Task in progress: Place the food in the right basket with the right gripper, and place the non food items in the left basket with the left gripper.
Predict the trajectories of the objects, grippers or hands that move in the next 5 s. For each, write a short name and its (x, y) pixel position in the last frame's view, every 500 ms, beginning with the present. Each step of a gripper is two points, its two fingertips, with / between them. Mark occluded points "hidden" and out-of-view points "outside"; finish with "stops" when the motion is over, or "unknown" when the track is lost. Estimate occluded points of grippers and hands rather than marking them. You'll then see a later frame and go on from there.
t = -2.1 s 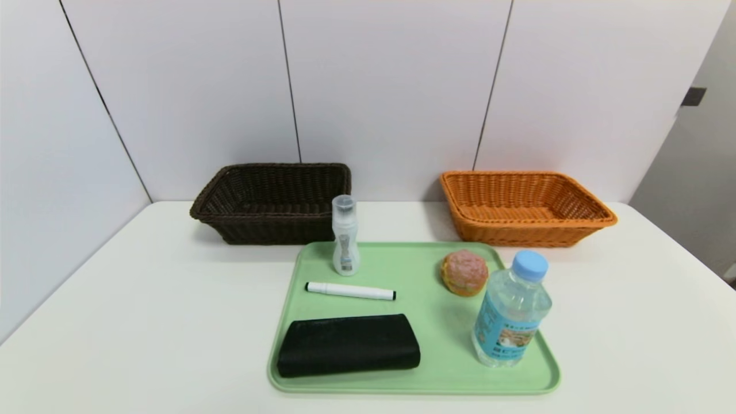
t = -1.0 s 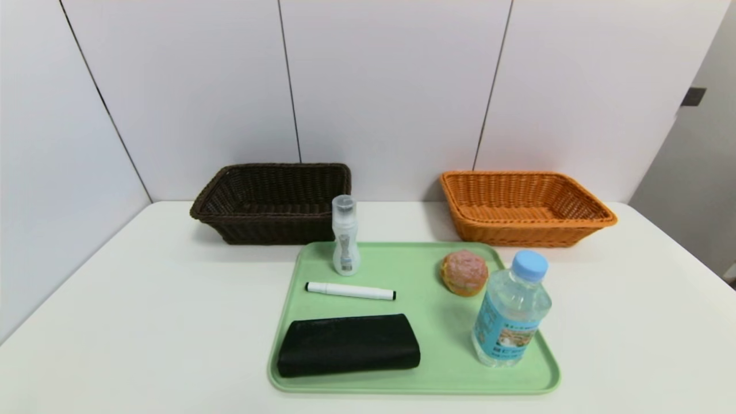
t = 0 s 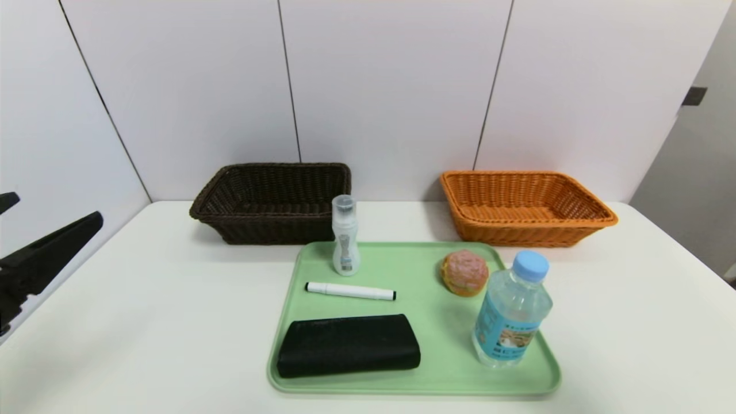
clear water bottle with blue cap: (511, 312) (511, 312) (511, 312) (511, 312) (511, 312) (511, 312) (511, 312) (511, 312) (513, 311) (514, 301) (521, 280)
robot's left gripper: (2, 208)/(83, 223) (98, 201)/(166, 213) (128, 205)/(189, 214) (136, 216)/(195, 225) (138, 224)/(197, 233) (141, 231)/(199, 240) (141, 234)/(199, 243) (141, 240)/(199, 249) (141, 243)/(199, 252) (140, 247)/(198, 256) (141, 251)/(198, 260)
robot's right gripper: outside (687, 247)/outside (630, 341)/(673, 286) outside/(628, 346) (569, 390)/(597, 322) (531, 363)/(560, 304) (502, 344)/(531, 293) (492, 342)/(521, 294) (491, 319)/(513, 286) (494, 320)/(509, 298) (500, 292)/(515, 271)

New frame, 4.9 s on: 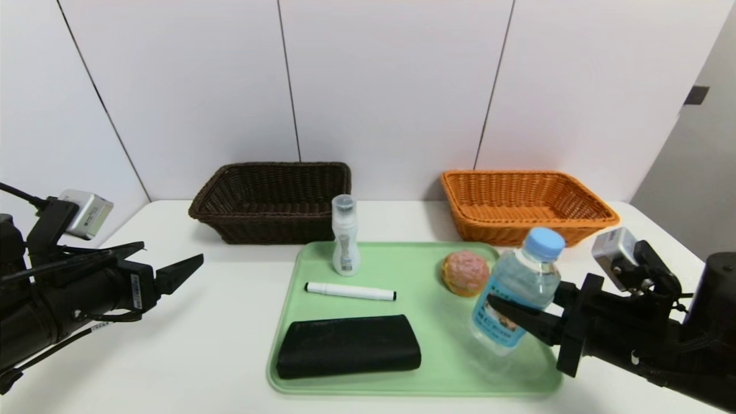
clear water bottle with blue cap: (515, 292) (557, 204) (576, 118) (577, 132) (578, 161) (576, 175) (572, 178) (566, 186) stops
robot's left gripper: (141, 250)/(198, 260) (140, 255)/(198, 264) (139, 242)/(197, 250) (143, 241)/(200, 249) (144, 241)/(201, 249) (147, 241)/(203, 248) (150, 238)/(206, 245) (153, 240)/(208, 247) (153, 241)/(208, 247) (152, 240)/(207, 245) (152, 234)/(207, 239)
robot's right gripper: (497, 299)/(512, 278) (533, 227)/(549, 210) (557, 116)/(579, 109) (553, 129)/(575, 124) (569, 162)/(590, 160) (567, 174)/(589, 173) (561, 176)/(584, 175) (551, 171)/(587, 169) (542, 139)/(586, 134) (485, 110)/(532, 99) (472, 167)/(516, 147)

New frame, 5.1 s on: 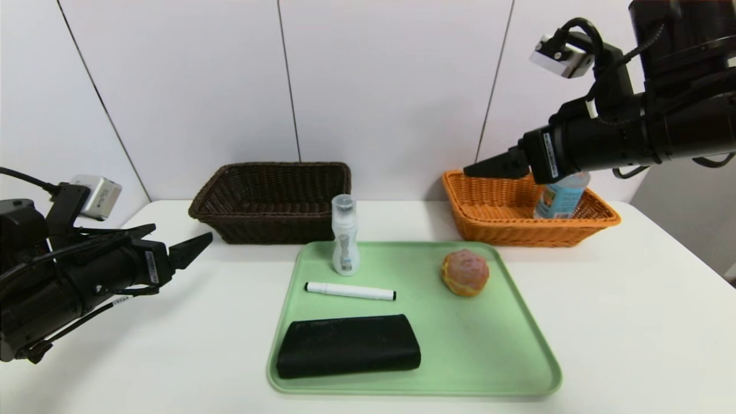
pink-topped pastry: (465, 273) (465, 273) (465, 273) (465, 273) (465, 273) (465, 273) (465, 273) (466, 269) (474, 241) (499, 173) (498, 156)
robot's left gripper: (153, 232)/(208, 237) (153, 219)/(208, 224) (155, 217)/(210, 222) (157, 218)/(210, 222) (159, 212)/(213, 216) stops
robot's right gripper: (472, 173)/(516, 153) (475, 230)/(517, 205) (475, 263)/(515, 239) (465, 273)/(504, 252) (455, 277)/(493, 257) (448, 278)/(485, 259) (455, 282)/(480, 267) (461, 278)/(478, 267) (469, 255)/(485, 241) (500, 169)/(519, 159) (495, 156)/(514, 148)

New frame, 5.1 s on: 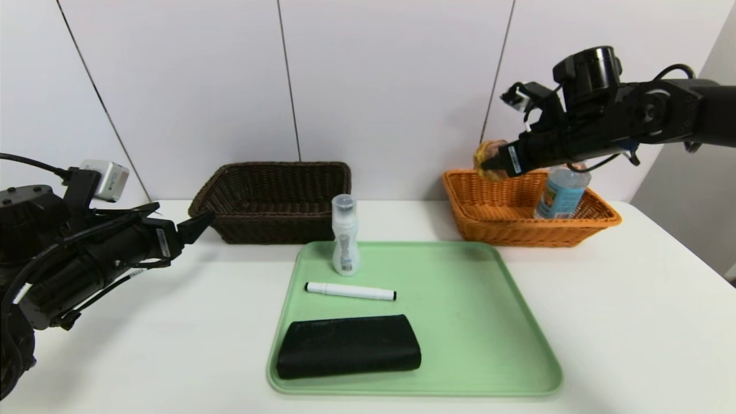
pink-topped pastry: (493, 160) (490, 184) (490, 192) (489, 197) (488, 202) stops
robot's left gripper: (158, 210)/(211, 215) (158, 211)/(211, 215) (157, 211)/(211, 215) (155, 211)/(209, 215) (153, 212)/(207, 216) (149, 213)/(204, 216) (144, 214)/(201, 215) (152, 207)/(209, 209) (208, 199)/(264, 212) (242, 219)/(283, 269) (264, 322)/outside
robot's right gripper: (491, 166)/(509, 158) (488, 193)/(505, 185) (488, 201)/(505, 193) (486, 202)/(510, 191) (481, 203)/(514, 188) (482, 194)/(520, 176) (522, 145)/(573, 129) (606, 207)/(673, 188) (659, 243)/(730, 219) (662, 259)/(730, 229) (660, 276)/(726, 242)

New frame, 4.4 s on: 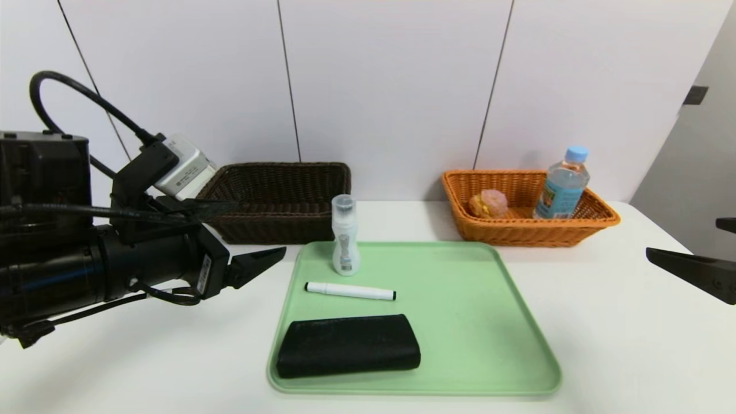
robot's left gripper: (236, 211)/(282, 252) (254, 322)/outside (295, 314)/(303, 407) (310, 315)/(321, 399) (316, 322)/(326, 403) (321, 320)/(333, 397) (320, 318)/(332, 390) (321, 325)/(330, 378) (320, 322)/(329, 369) (315, 323)/(324, 362) (312, 336)/(317, 361)
robot's right gripper: (662, 257)/(731, 228) (659, 274)/(726, 240) (660, 280)/(725, 245) (658, 289)/(722, 253) (669, 299)/(732, 262) (676, 305)/outside (671, 313)/(733, 271) (667, 317)/(728, 275) (663, 319)/(723, 276) (660, 326)/(718, 282) (659, 331)/(717, 286)

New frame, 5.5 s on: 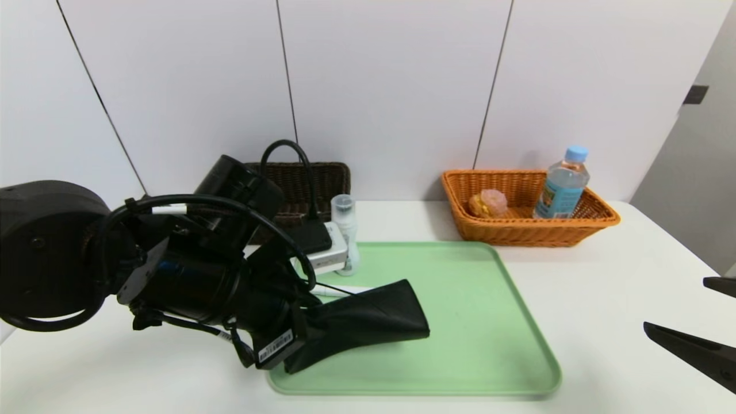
black glasses case: (355, 323) (356, 282) (335, 187) (290, 143) (271, 144) (266, 164) (262, 184) (261, 189) (261, 190) hidden (261, 190)
robot's left gripper: (319, 310)/(325, 330) (315, 277)/(324, 294) (300, 191)/(312, 200) (259, 149)/(271, 154) (236, 147)/(248, 150) (240, 173)/(250, 175) (231, 184)/(250, 188) (215, 160)/(250, 167) (224, 103)/(267, 115) (273, 166)/(314, 199) (299, 234)/(323, 288)

